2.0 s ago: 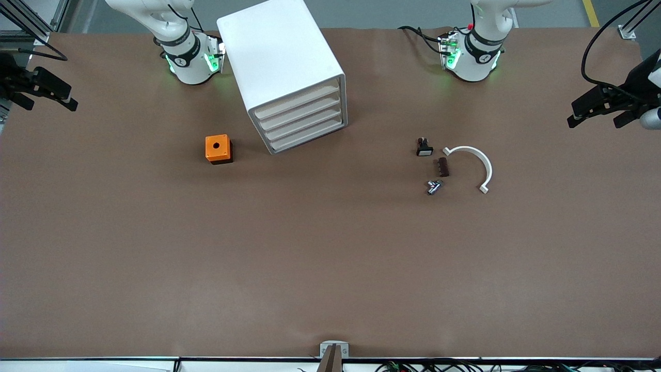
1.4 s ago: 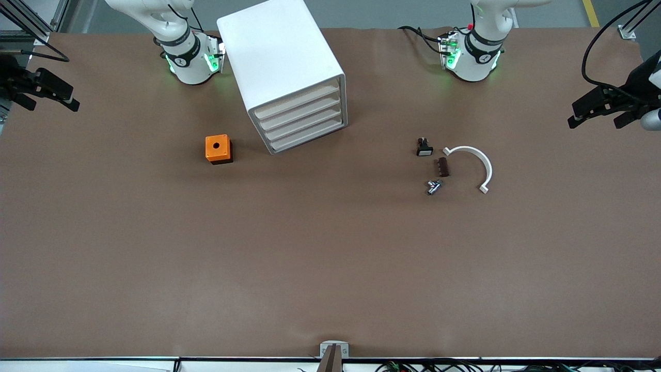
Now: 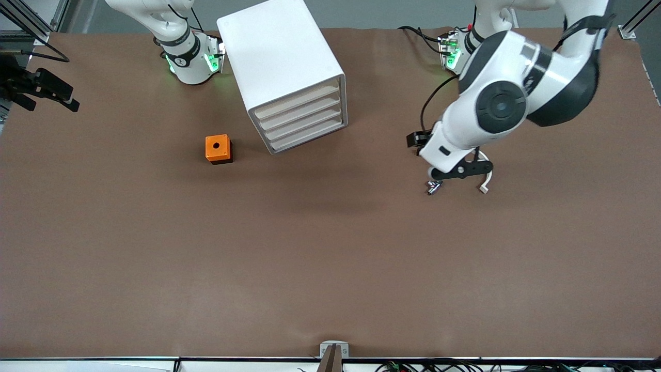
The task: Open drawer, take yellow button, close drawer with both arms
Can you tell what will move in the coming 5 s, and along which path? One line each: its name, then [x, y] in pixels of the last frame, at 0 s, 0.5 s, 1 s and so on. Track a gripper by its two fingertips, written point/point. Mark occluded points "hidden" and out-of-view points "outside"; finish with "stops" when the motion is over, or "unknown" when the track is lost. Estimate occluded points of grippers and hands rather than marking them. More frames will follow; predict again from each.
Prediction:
white cabinet drawer: [280, 62] [280, 62] [280, 62] [280, 62] [280, 62] [280, 62] [280, 62] [280, 62] [280, 62] [283, 69] [288, 80]
robot's left gripper: [416, 142]/[451, 137] [378, 137]/[410, 124] [354, 142]/[375, 119] [338, 144]/[351, 117] [326, 131]/[329, 103] [322, 118]/[324, 96] [326, 104]/[327, 89] [320, 88]/[321, 79] [320, 85]/[320, 82] [321, 88]/[321, 85] [327, 104]/[327, 101]
robot's right gripper: [36, 107]/[77, 108] [36, 108]/[77, 108] [28, 106]/[70, 107] [23, 111]/[65, 113] [54, 147]/[92, 148] [54, 161]/[93, 163] [56, 160]/[94, 163] [67, 157]/[104, 164] [85, 155]/[119, 164] [106, 151]/[138, 165] [155, 140]/[185, 159]

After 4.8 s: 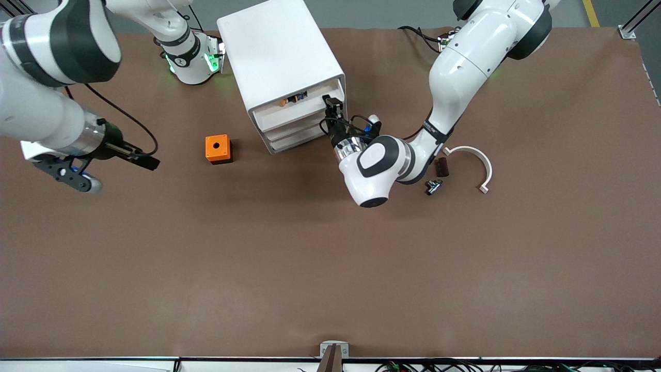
white cabinet drawer: [286, 74] [291, 87] [296, 98] stops
yellow push button: [293, 98] [300, 110] [307, 121] [309, 125] [309, 125] [309, 125] [309, 125] [309, 125] [309, 123] [282, 132] [212, 163]
robot's left gripper: [324, 98]/[324, 95] [330, 112]/[331, 109] [338, 123]/[339, 120] [341, 130]/[342, 125] [338, 138]/[341, 122] [344, 153]/[353, 131] [346, 167]/[365, 141] [360, 173]/[385, 153] [369, 178]/[398, 161] [355, 175]/[386, 162] [339, 164]/[371, 155]
robot's right gripper: [126, 147]/[157, 163] [197, 136]/[224, 156] [242, 121]/[266, 143] [284, 112]/[305, 135] [298, 114]/[317, 136] [306, 116]/[325, 137] [307, 116]/[325, 137] [307, 119]/[321, 134] [310, 121]/[319, 130] [290, 121]/[301, 131] [186, 159]/[200, 166]

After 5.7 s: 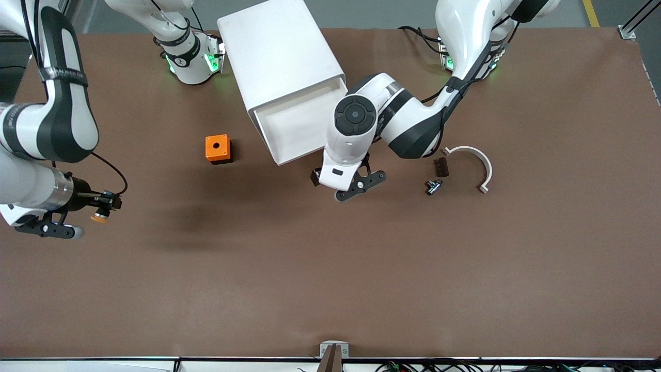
white cabinet drawer: [299, 102] [299, 102] [298, 102] [294, 94] [289, 82] [284, 70] [280, 62] stops
yellow push button: [102, 212] [103, 228] [114, 237] [119, 241] [127, 242] stops
robot's left gripper: [323, 181]/[352, 167] [318, 176]/[346, 162] [311, 167]/[339, 154] [300, 153]/[328, 142] [293, 138]/[321, 128] [288, 127]/[316, 119] [284, 119]/[312, 111] [283, 115]/[311, 107] [283, 116]/[311, 108] [301, 145]/[329, 132] [328, 173]/[355, 155]
robot's right gripper: [104, 202]/[119, 204] [100, 221]/[114, 222] [112, 231]/[125, 231] [116, 235]/[128, 235] [116, 238]/[134, 237] [106, 238]/[134, 236] [93, 210]/[125, 210] [71, 166]/[108, 168] [70, 152]/[107, 154] [43, 152]/[83, 152] [39, 138]/[79, 139]

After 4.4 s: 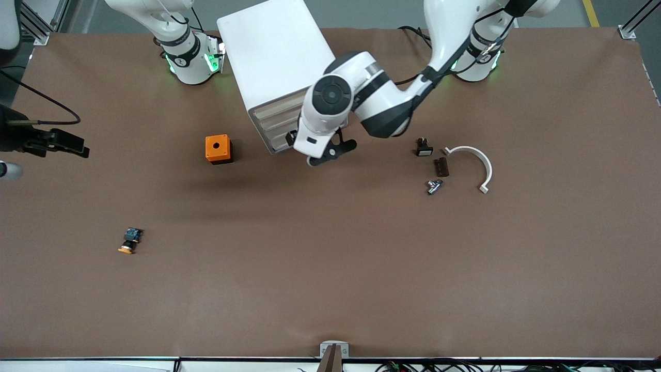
robot's left gripper: [298, 141]/[326, 129] [325, 170]/[352, 153] [349, 189]/[374, 169] [409, 181]/[442, 170] [472, 173]/[508, 167] [493, 159]/[531, 156] [528, 151]/[565, 147] [559, 144]/[598, 142] [591, 121]/[633, 117] [596, 116]/[639, 113] [595, 112]/[638, 108]
robot's right gripper: [46, 153]/[86, 153] [41, 141]/[81, 141] [19, 126]/[61, 124] [26, 127]/[68, 124] [25, 118]/[67, 116] [26, 114]/[68, 114] stops

